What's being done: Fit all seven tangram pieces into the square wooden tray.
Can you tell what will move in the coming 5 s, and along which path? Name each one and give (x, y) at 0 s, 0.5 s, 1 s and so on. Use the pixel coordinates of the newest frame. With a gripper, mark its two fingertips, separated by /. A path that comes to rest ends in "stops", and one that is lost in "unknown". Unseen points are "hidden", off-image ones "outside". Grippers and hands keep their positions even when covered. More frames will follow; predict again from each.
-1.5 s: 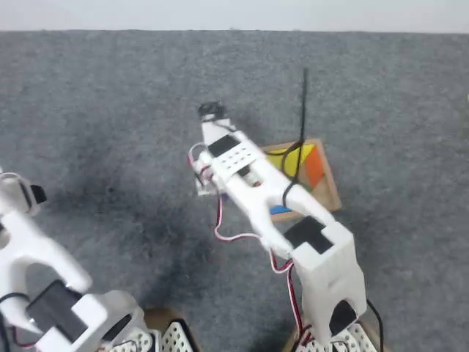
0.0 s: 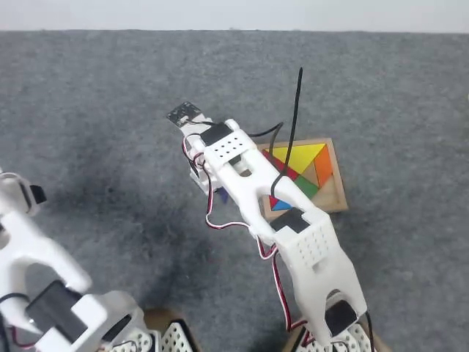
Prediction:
purple triangle tangram piece: (229, 191) (267, 191) (321, 196) (327, 206) (326, 201) (325, 196) (326, 197) (326, 197) (325, 196) hidden hidden
right gripper: (224, 194)/(237, 183) (260, 191)/(275, 184) (313, 194)/(329, 191) (319, 202)/(335, 200) (319, 194)/(336, 195) (319, 187)/(336, 190) (319, 190)/(336, 192) (322, 190)/(338, 191) (327, 185)/(343, 188) (324, 193)/(340, 194) (319, 207)/(336, 205)

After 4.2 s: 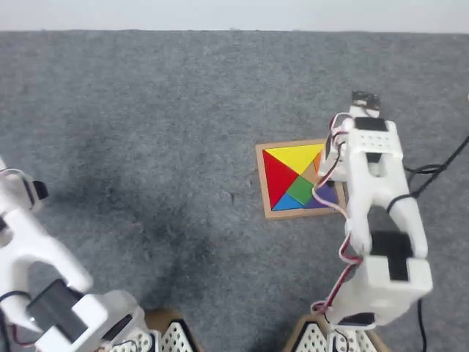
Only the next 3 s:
left gripper: (45, 194)/(34, 200) (45, 194)/(34, 200) (52, 193)/(40, 199) (63, 191)/(50, 197) (132, 220)/(121, 221) (153, 225)/(144, 226) (160, 227)/(150, 227)
right gripper: (330, 183)/(345, 186) (320, 200)/(337, 199) (324, 206)/(340, 205) (336, 205)/(351, 205) (336, 241)/(350, 238) (336, 247)/(350, 246) (335, 244)/(349, 243)

